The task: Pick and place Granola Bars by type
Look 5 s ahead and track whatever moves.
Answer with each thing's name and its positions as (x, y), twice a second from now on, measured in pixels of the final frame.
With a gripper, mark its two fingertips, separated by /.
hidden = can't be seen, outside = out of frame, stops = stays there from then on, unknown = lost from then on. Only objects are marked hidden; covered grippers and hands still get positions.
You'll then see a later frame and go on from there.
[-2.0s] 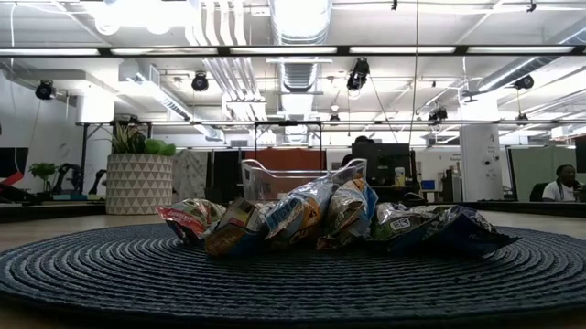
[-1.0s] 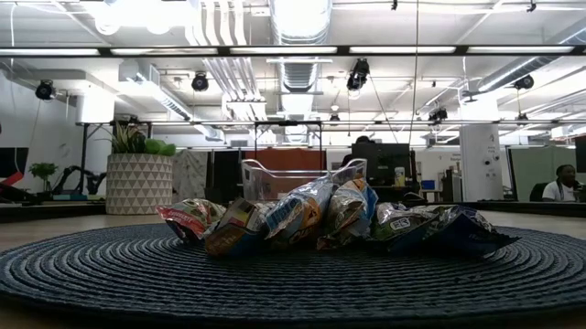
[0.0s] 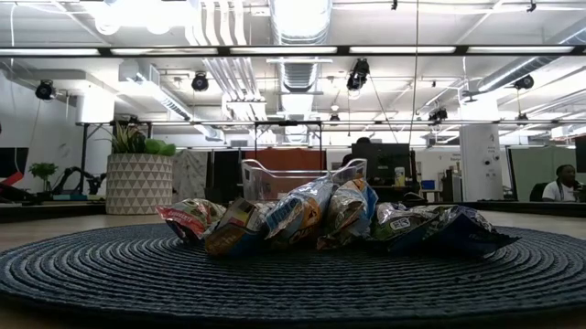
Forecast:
robot's left gripper: outside outside outside outside outside outside outside outside (216, 62)/(234, 40) (210, 90)/(236, 70) (234, 105)/(262, 89)

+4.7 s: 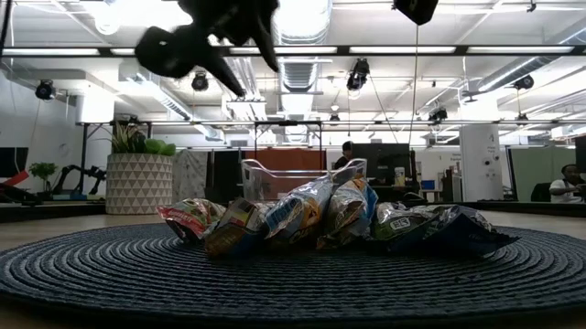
red and green granola bar: (195, 220) (195, 220) (195, 220) (195, 220) (195, 220) (195, 220) (193, 220) (188, 220) (183, 218) (183, 213) (178, 198)
dark blue granola bar: (461, 230) (461, 230) (461, 230) (461, 230) (461, 230) (461, 230) (461, 230) (462, 230) (469, 230) (476, 230) (476, 230)
green and blue granola bar: (405, 228) (405, 228) (405, 228) (405, 228) (405, 228) (405, 228) (405, 228) (406, 228) (411, 228) (418, 228) (418, 228)
robot's left gripper: (235, 89)/(262, 69) (226, 120)/(256, 107) (218, 158)/(251, 149) (204, 194)/(238, 191) (201, 199)/(236, 197) (189, 206)/(222, 206) (184, 211)/(217, 212) (182, 218)/(213, 219) (188, 219)/(204, 219) (195, 214)/(210, 214) (191, 211)/(206, 211)

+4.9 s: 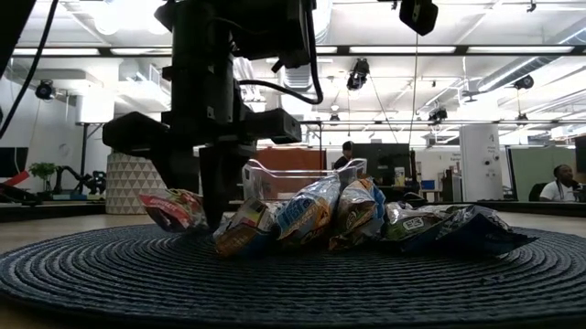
red and green granola bar: (179, 211) (174, 147) (169, 83) hidden hidden hidden hidden hidden hidden hidden hidden
robot's left gripper: (192, 215)/(207, 215) (175, 171)/(188, 170) (184, 100)/(197, 94) (155, 41)/(165, 29) outside outside outside outside outside outside outside

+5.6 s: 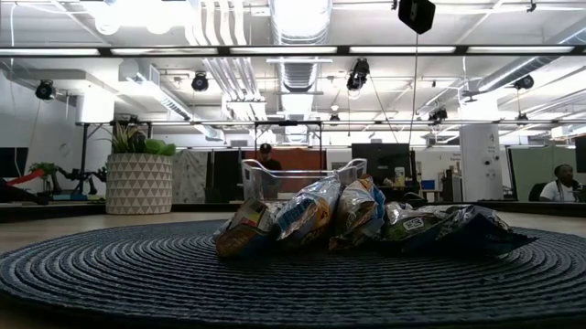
robot's left gripper: outside outside outside (236, 15)/(236, 15) (220, 13)/(220, 13) outside outside outside outside (188, 1)/(188, 1) (188, 1)/(188, 1)
robot's right gripper: outside outside outside outside outside outside outside outside outside/(410, 6) (458, 46)/(396, 58) (463, 109)/(399, 117)

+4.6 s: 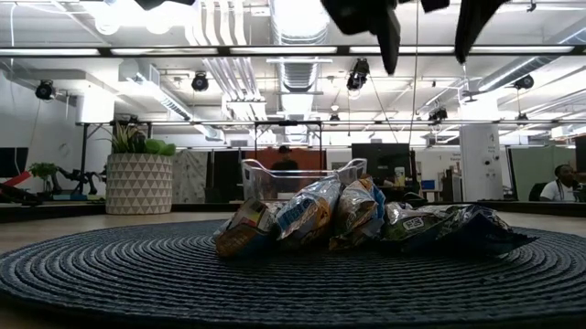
dark blue granola bar: (476, 230) (476, 230) (476, 230) (476, 230) (473, 228) (470, 225) (474, 224) (471, 207) (442, 128) (403, 74) (367, 59)
brown and orange granola bar: (249, 228) (249, 228) (249, 228) (249, 228) (249, 228) (252, 228) (260, 228) stops
light blue and orange granola bar: (309, 213) (309, 213) (309, 213) (309, 213) (309, 213) (311, 213) (319, 213) stops
silver and orange granola bar: (359, 215) (359, 215) (359, 215) (359, 215) (359, 215) (362, 215) (369, 215) (371, 216) stops
robot's right gripper: (458, 63)/(395, 75) (467, 116)/(400, 124) (480, 157)/(407, 161) (509, 189)/(434, 194) (513, 222)/(440, 223) (499, 236)/(441, 235) (476, 236)/(461, 236) (475, 234)/(463, 234) (451, 150)/(440, 150) (390, 79)/(384, 81) (363, 66)/(361, 67)

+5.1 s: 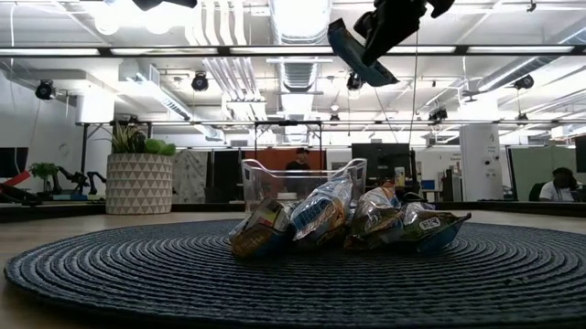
dark blue granola bar: (360, 57) (350, 23) (352, 2) (352, 6) (347, 19) (332, 52) (320, 84) (316, 110) (312, 135) (308, 154) (305, 159)
robot's right gripper: (364, 63)/(361, 65) (351, 25)/(350, 27) outside outside (344, 19)/(345, 21) (325, 58)/(326, 60) (318, 85)/(318, 87) (314, 108)/(315, 110) (306, 133)/(307, 135) (304, 153)/(305, 155) (304, 159)/(305, 160)

